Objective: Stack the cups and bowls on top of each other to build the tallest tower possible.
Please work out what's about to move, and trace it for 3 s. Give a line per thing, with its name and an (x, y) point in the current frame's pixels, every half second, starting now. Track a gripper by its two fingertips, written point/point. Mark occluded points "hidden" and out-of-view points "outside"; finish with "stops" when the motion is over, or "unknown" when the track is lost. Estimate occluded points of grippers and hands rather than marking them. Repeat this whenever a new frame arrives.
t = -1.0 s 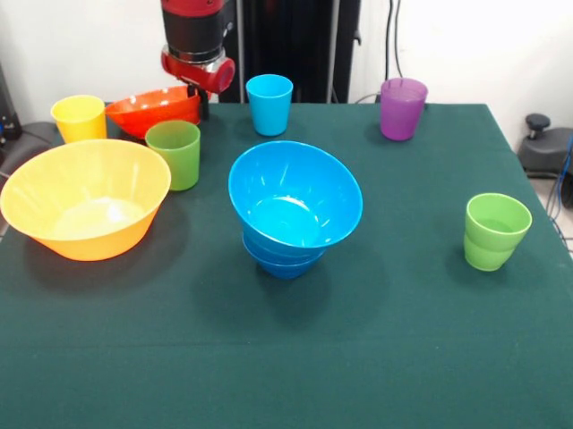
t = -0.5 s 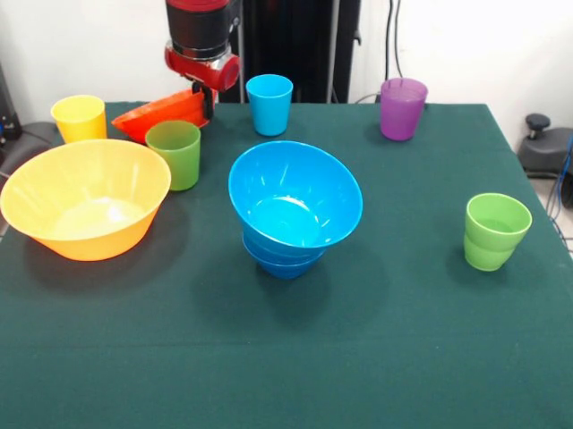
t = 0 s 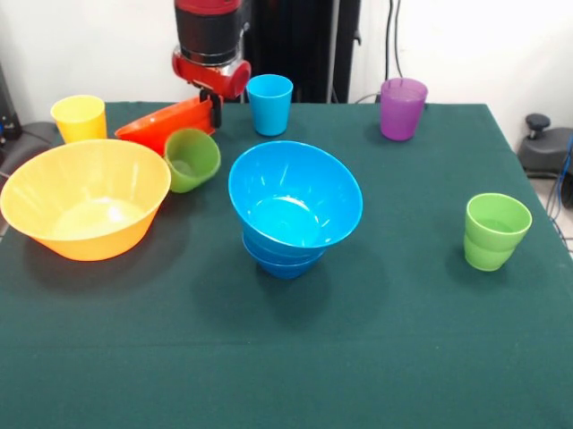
red bowl: (167, 127) (182, 124) (176, 109) (167, 95) (160, 89) (158, 84) (155, 78)
translucent green cup: (191, 160) (208, 197) stops
gripper: (215, 128)/(215, 128) (233, 129)/(233, 129) (228, 116)/(228, 116) (218, 106)/(218, 106) (213, 101)/(213, 101) (212, 98)/(212, 98) (214, 94)/(214, 94)

